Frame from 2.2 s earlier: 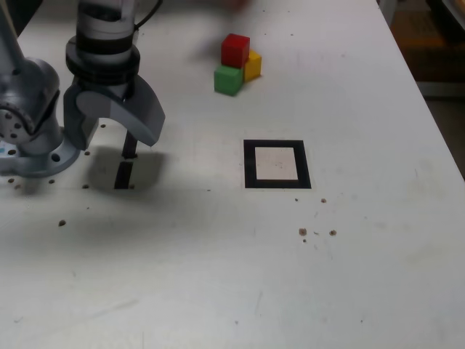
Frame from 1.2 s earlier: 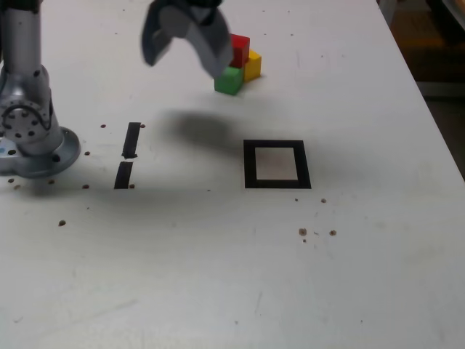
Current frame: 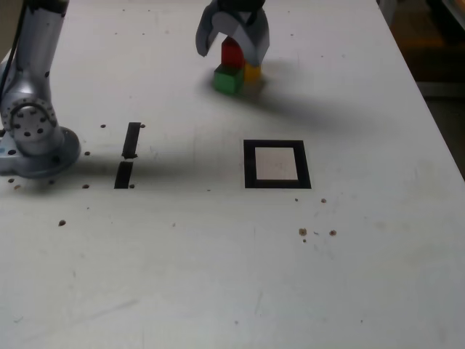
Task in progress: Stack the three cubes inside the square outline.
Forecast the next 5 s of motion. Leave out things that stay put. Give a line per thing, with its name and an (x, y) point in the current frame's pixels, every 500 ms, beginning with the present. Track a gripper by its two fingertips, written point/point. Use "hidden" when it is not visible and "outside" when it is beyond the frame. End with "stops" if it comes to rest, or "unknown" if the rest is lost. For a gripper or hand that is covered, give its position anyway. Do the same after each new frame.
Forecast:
red cube: (235, 51) (231, 52) (231, 27) (270, 111) (274, 135) (270, 145) (274, 156) (277, 156) (279, 156) stops
gripper: (251, 71)/(212, 49) (229, 60)/(219, 56) (228, 36)/(222, 34) (279, 110)/(272, 107) (259, 147)/(252, 145) (262, 154)/(255, 152) (288, 170)/(258, 162) (306, 166)/(246, 149) (278, 44)/(218, 28) (263, 36)/(218, 12) (260, 82)/(226, 51)

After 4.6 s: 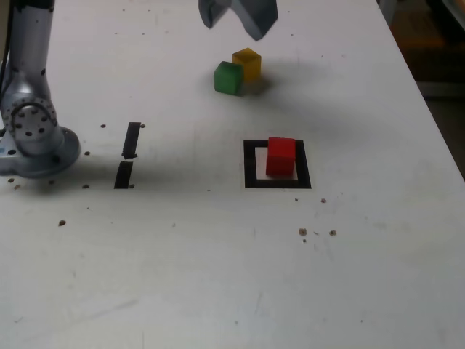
yellow cube: (247, 65) (247, 65) (241, 64) (253, 27) (249, 45) (251, 89) (258, 117) (268, 123) (274, 130) (279, 132) (283, 134)
gripper: (264, 47)/(222, 20) (262, 83)/(228, 53) (250, 74)/(235, 61) (246, 43)/(239, 38) (244, 42)/(242, 42) (222, 110)/(219, 109) (238, 117)/(236, 117) (255, 123)/(252, 123) (263, 129)/(256, 127) (277, 135)/(262, 132) (311, 143)/(262, 131)

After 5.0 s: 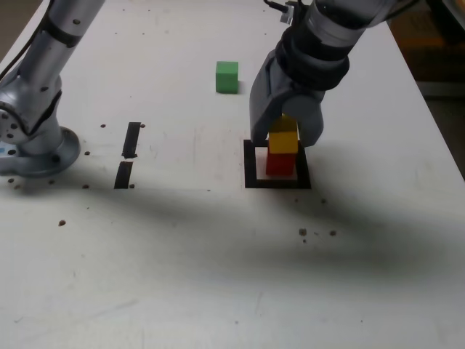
green cube: (227, 77) (227, 77) (227, 77) (227, 77) (232, 68) (242, 52) (251, 37) (274, 89) (286, 109) (286, 114) (286, 115)
gripper: (311, 143)/(262, 131) (313, 136)/(253, 120) (255, 41)/(195, 27) (244, 71)/(198, 60) (231, 84)/(211, 80) (228, 77)/(223, 76) (247, 45)/(242, 44) (269, 100)/(263, 99) (277, 110)/(271, 109) (310, 127)/(270, 116) (325, 111)/(258, 94)

